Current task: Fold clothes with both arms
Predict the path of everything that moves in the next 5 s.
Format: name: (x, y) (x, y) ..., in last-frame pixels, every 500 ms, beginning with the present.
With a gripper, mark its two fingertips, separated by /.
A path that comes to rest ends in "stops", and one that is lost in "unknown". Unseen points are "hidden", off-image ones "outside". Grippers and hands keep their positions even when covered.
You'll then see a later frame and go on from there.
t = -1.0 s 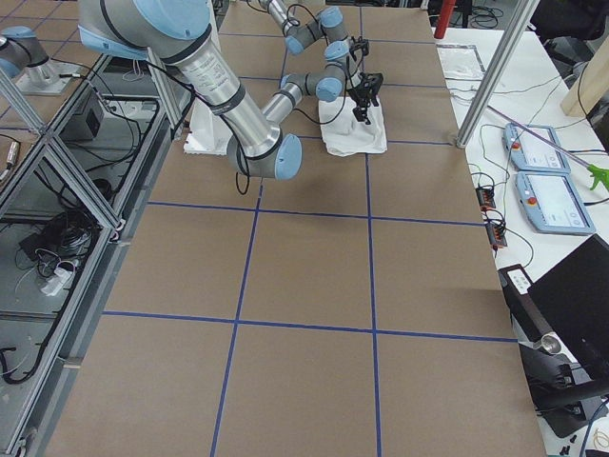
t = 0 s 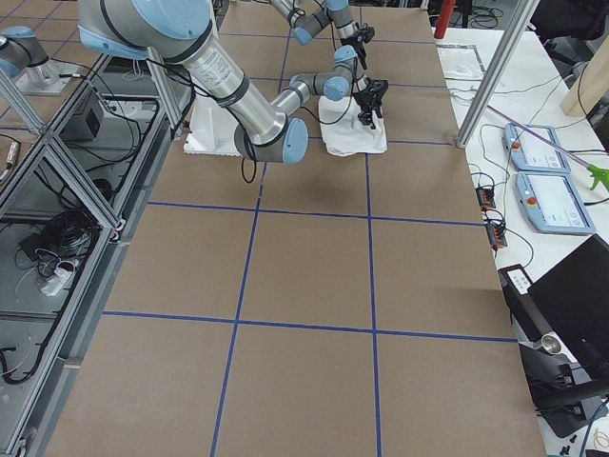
robot's left gripper: (365, 71)/(358, 81) (365, 71)/(358, 81) (364, 71)/(358, 81) (364, 72)/(358, 81) (368, 84)/(364, 94) (374, 97)/(373, 109) (380, 96)/(380, 108) (389, 82)/(389, 94) (381, 48)/(376, 60) (368, 3)/(358, 14) outside
robot's right gripper: (380, 119)/(374, 129) (379, 124)/(378, 126) (388, 136)/(388, 137) (394, 127)/(390, 135) (396, 119)/(392, 134) (390, 125)/(387, 141) (389, 127)/(386, 143) (387, 128)/(384, 144) (380, 134)/(380, 151) (368, 167)/(376, 186) (339, 247)/(347, 276)

